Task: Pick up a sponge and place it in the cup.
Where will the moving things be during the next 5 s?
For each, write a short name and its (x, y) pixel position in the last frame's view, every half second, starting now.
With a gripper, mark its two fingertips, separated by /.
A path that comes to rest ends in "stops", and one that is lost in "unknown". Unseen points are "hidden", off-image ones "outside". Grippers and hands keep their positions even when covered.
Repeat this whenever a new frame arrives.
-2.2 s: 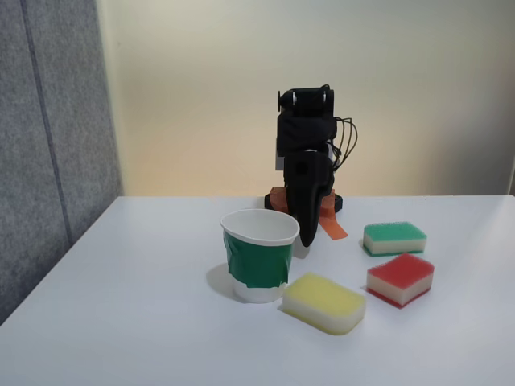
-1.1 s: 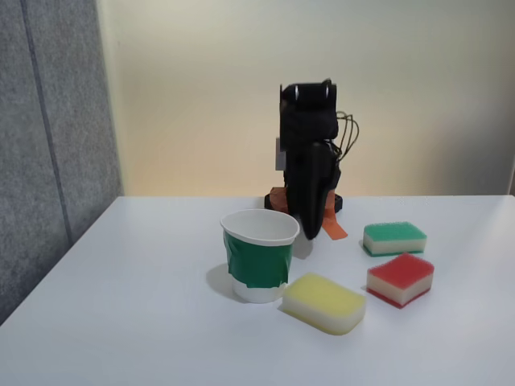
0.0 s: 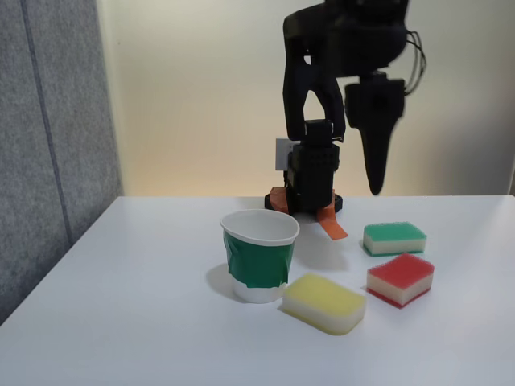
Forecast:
red and white sponge: (400, 280) (400, 280) (400, 280) (400, 280) (400, 280) (400, 280) (400, 280) (399, 274) (404, 273) (394, 201) (330, 177)
black robot gripper: (376, 194)/(373, 190) (390, 233)/(386, 226) (403, 263)/(397, 254) (418, 261)/(396, 243) (433, 271)/(393, 230) (425, 285)/(388, 239) (416, 300)/(380, 254) (395, 297)/(378, 265) (392, 285)/(381, 264) (383, 214)/(373, 200) (317, 185)/(313, 174)

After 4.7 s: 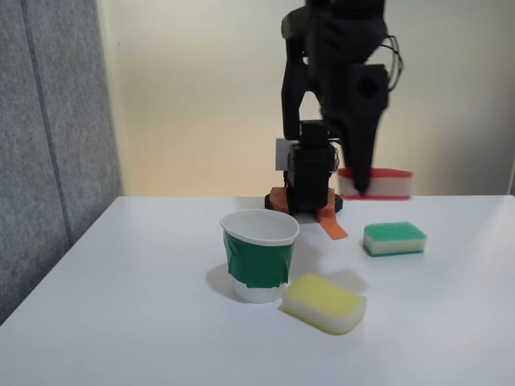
red and white sponge: (375, 184) (300, 172) (271, 191) (258, 203) (265, 244) stops
black robot gripper: (362, 194)/(354, 183) (287, 179)/(285, 169) (256, 199)/(257, 188) (241, 211)/(245, 199) (241, 202)/(247, 180) (279, 191)/(279, 182) (295, 211)/(294, 205) (309, 230)/(307, 224) (307, 232)/(306, 227) (311, 246)/(309, 240) (311, 246)/(309, 240)

